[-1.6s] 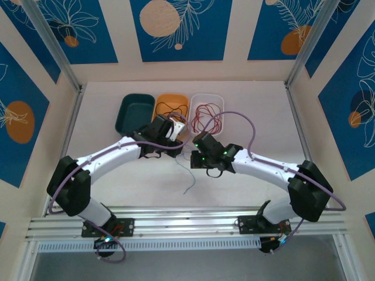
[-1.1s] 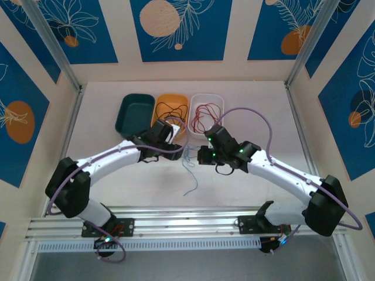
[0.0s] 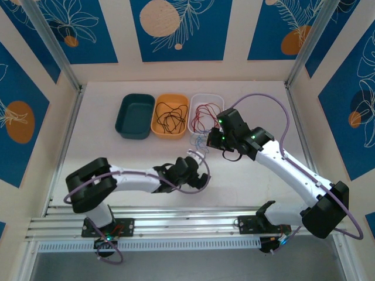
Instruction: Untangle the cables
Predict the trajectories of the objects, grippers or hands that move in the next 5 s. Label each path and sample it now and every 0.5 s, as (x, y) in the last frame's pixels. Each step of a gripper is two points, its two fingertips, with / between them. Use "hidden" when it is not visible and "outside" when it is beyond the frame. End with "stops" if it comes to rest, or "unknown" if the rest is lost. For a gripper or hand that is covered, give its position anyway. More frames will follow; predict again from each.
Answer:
thin blue cable: (199, 150) (197, 148) (196, 146) (194, 144) (189, 144) (172, 139) (145, 129) (92, 103) (107, 90) (115, 83) (126, 97)
thin blue cable: (201, 140) (203, 138) (206, 136) (211, 136) (227, 141) (229, 147) (232, 154) (238, 164) stops
robot's left gripper: (189, 164)/(206, 175) (180, 163)/(197, 173) (191, 158)/(202, 166) (174, 158)/(174, 158) (135, 145)/(135, 145) (108, 126)/(108, 126) (93, 101)/(93, 101) (80, 70)/(80, 70) (89, 43)/(89, 43) (102, 43)/(102, 43) (115, 71)/(115, 71)
robot's right gripper: (211, 139)/(211, 139) (212, 139)/(212, 139) (210, 140)/(210, 140) (229, 136)/(229, 136) (248, 145)/(248, 145) (251, 154)/(251, 154) (253, 163)/(253, 164) (254, 168)/(254, 168) (254, 166)/(254, 166) stops

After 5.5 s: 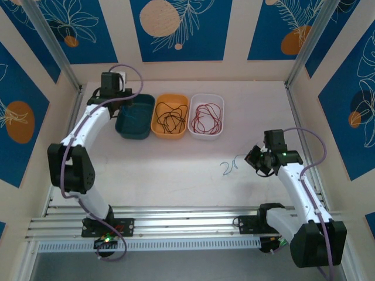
thin blue cable: (130, 109) (134, 114) stops
thin blue cable: (235, 162) (233, 160) (234, 159) (236, 157) (230, 151) (222, 148) (212, 147) (203, 140) (178, 109) (148, 86) (138, 97)
robot's left gripper: (125, 95)/(125, 95) (134, 105)/(135, 106) (134, 109)/(136, 109) (125, 101)/(140, 105) (124, 92)/(144, 93) (180, 126)/(191, 136) (208, 131)/(215, 142) (211, 138)/(211, 138) (178, 110)/(178, 110) (139, 85)/(139, 85) (132, 93)/(132, 93)
robot's right gripper: (249, 161)/(250, 161) (248, 157)/(248, 157) (247, 155)/(247, 155) (247, 153)/(247, 153) (243, 149)/(243, 149) (233, 140)/(233, 140) (222, 140)/(222, 140) (220, 139)/(222, 140) (225, 135)/(240, 140) (225, 136)/(245, 143) (226, 139)/(245, 146)

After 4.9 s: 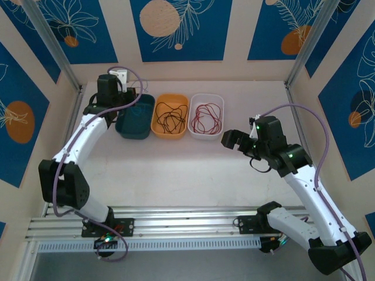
thin blue cable: (139, 94) (135, 111) (137, 114) stops
robot's left gripper: (132, 92)/(132, 92) (133, 108)/(133, 108) (132, 117)/(132, 116) (125, 117)/(137, 116) (109, 108)/(131, 105) (102, 143)/(123, 140) (103, 141)/(124, 140) (110, 137)/(129, 138) (113, 134)/(132, 135) stops
robot's right gripper: (226, 138)/(245, 145) (226, 140)/(245, 147) (227, 141)/(246, 149) (227, 141)/(246, 150) (232, 140)/(252, 148) (240, 143)/(262, 148) (245, 138)/(266, 139) (246, 136)/(267, 138) (239, 127)/(258, 127) (235, 133)/(253, 131) (235, 132)/(252, 131)

